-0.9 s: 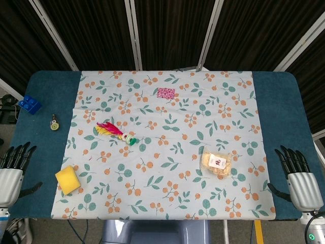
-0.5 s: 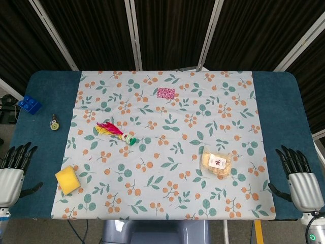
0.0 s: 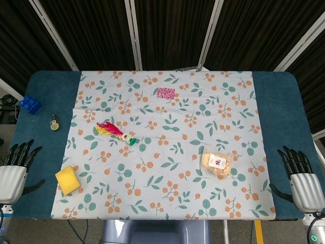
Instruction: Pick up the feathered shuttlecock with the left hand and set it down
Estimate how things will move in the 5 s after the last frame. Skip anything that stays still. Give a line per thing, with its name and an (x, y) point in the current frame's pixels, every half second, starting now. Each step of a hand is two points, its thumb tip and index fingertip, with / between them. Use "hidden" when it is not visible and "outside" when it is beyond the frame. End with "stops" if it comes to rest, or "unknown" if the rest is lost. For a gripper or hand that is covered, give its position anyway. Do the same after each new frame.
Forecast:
feathered shuttlecock: (116, 133) (116, 133) (116, 133) (116, 133) (116, 133) (116, 132) (117, 130) (114, 124) (107, 129) (108, 141) (113, 146)
left robot hand: (45, 180)/(42, 147) (59, 150)/(60, 136) (76, 131)/(78, 123) (91, 128)/(94, 121) (99, 128)/(102, 122) (103, 128)/(106, 122) (106, 122)/(108, 116) (107, 115)/(111, 109) (104, 121)/(108, 115) (106, 132)/(111, 127) (111, 137)/(115, 133)

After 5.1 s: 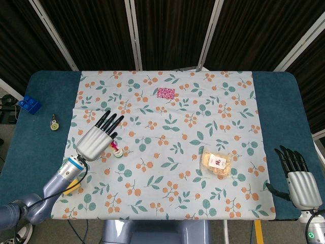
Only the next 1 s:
left robot hand: (112, 138)/(116, 134) (115, 142)/(125, 124) (70, 148)/(71, 120)

